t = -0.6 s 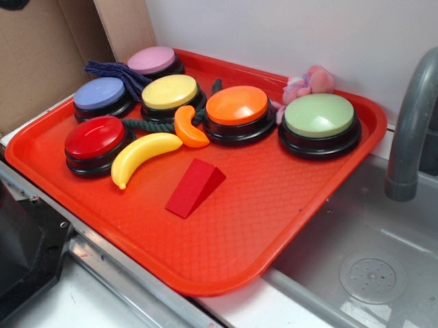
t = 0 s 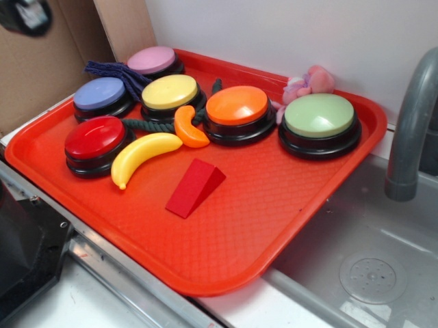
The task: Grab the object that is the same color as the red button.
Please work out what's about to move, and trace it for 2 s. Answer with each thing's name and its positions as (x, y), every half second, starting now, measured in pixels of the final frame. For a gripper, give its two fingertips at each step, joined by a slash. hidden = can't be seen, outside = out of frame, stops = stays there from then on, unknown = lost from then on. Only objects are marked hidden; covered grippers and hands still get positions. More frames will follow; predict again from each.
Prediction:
robot's right gripper: (1, 16)/(38, 27) (86, 84)/(128, 95) (159, 149)/(200, 161) (190, 178)/(232, 194) (200, 177)/(232, 189)

